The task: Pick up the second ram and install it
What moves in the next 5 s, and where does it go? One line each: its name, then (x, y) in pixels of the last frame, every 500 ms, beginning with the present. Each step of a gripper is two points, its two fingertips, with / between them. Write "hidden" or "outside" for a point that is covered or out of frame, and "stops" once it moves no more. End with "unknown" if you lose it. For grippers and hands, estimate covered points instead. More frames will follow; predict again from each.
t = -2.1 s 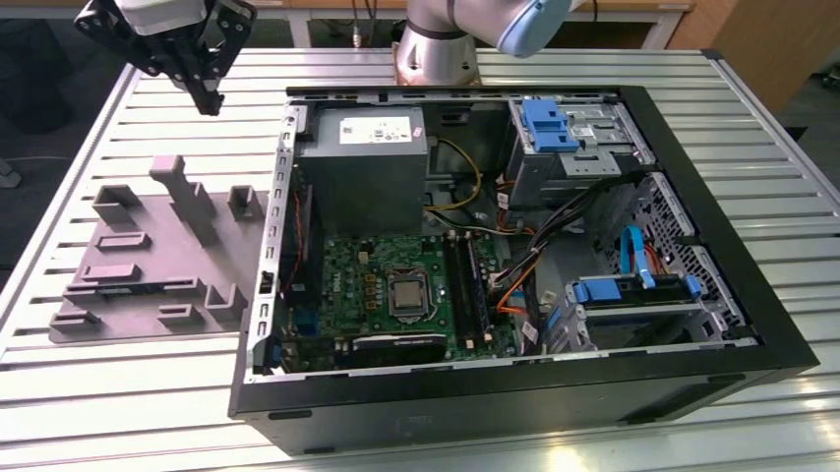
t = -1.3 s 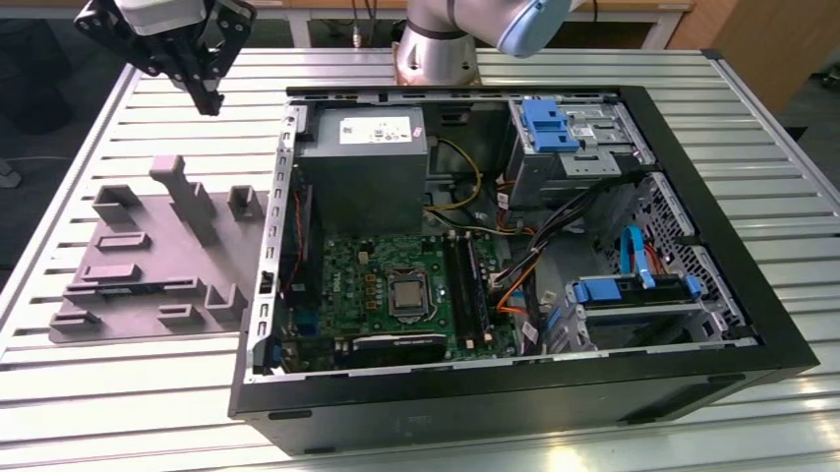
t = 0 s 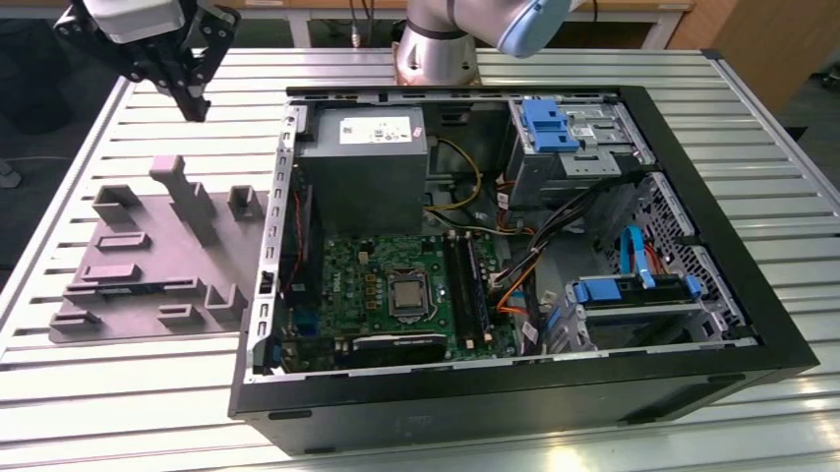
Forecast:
gripper: (203, 119)/(202, 119) (196, 123)/(196, 123) (192, 127)/(192, 127) (189, 133)/(188, 133) (186, 140)/(185, 140) (179, 142)/(178, 142) (170, 143)/(170, 143) (157, 144)/(157, 144) (142, 144)/(141, 144) (128, 145)/(127, 145) (115, 145)/(114, 145)

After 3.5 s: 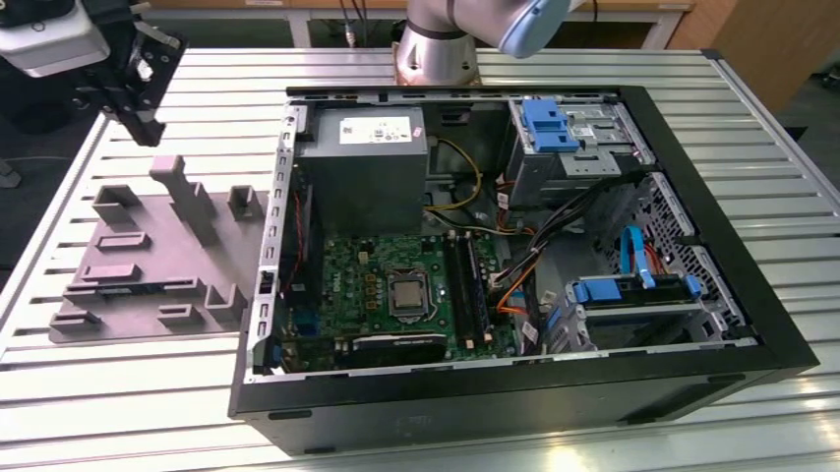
gripper: (157, 144)/(157, 144) (142, 144)/(141, 144) (128, 145)/(127, 145) (115, 145)/(114, 145) (105, 145)/(105, 145) (105, 145)/(104, 145) (95, 146)/(95, 146) (82, 147)/(82, 147) (67, 148)/(66, 148) (56, 148)/(55, 148) (56, 149)/(55, 149)

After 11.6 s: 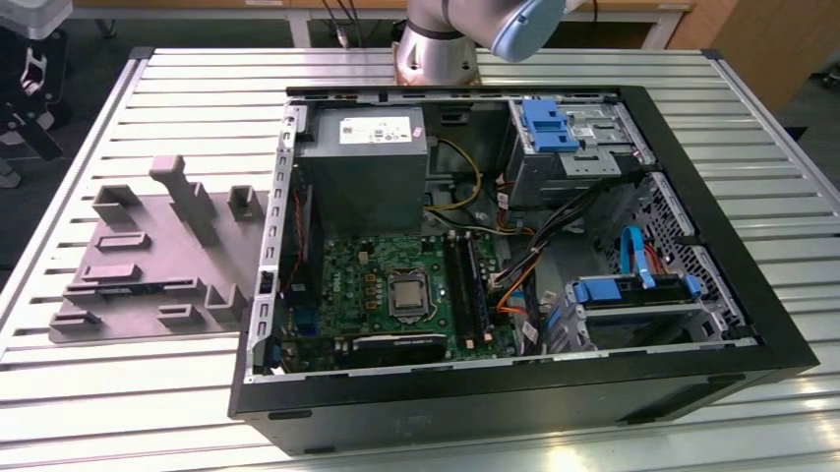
gripper: (54, 158)/(53, 158) (54, 158)/(53, 159) (54, 159)/(53, 160) (54, 161)/(54, 161) (55, 162)/(55, 163) (56, 165)/(56, 165) (55, 167)/(54, 168) (59, 162)/(50, 173) (63, 159)/(47, 181) (65, 167)/(50, 189) (69, 172)/(54, 194)

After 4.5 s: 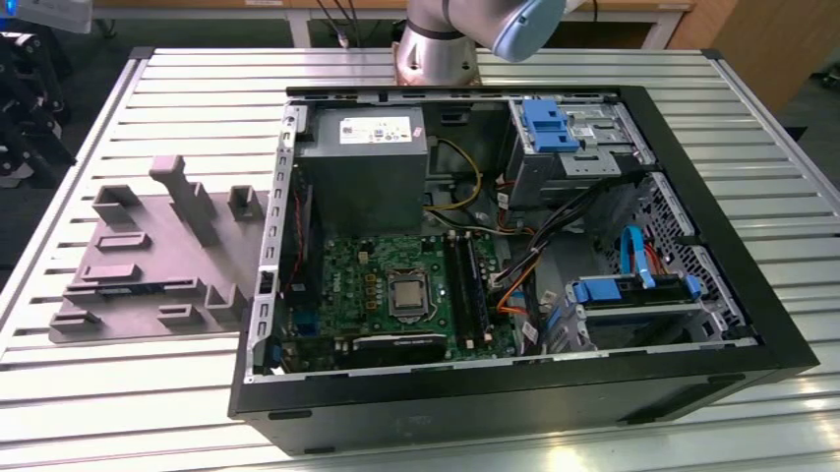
gripper: (65, 167)/(50, 189) (69, 172)/(54, 194) (69, 172)/(54, 194) (69, 172)/(54, 194) (69, 174)/(55, 196) (72, 181)/(58, 203) (77, 189)/(64, 211) stops

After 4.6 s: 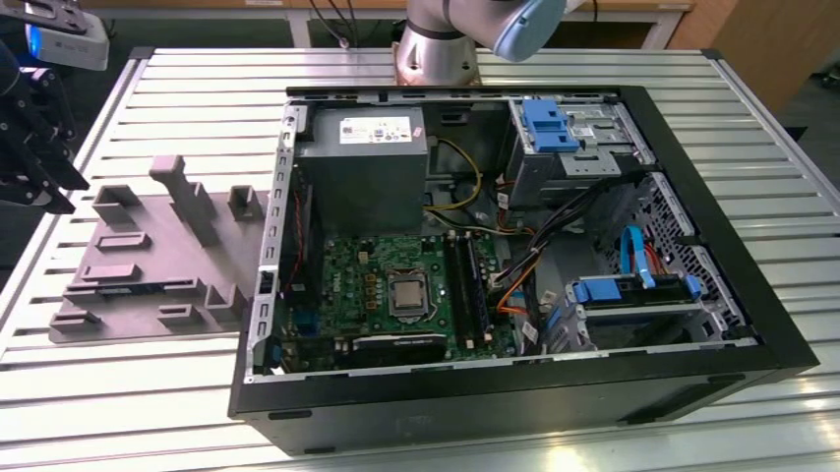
gripper: (79, 193)/(66, 215) (80, 194)/(68, 216) (84, 200)/(73, 222) (87, 203)/(75, 225) (88, 208)/(77, 230) (91, 212)/(80, 234) (93, 215)/(81, 236) (93, 215)/(82, 237) (94, 216)/(83, 238) (96, 220)/(85, 241) (98, 224)/(87, 246)

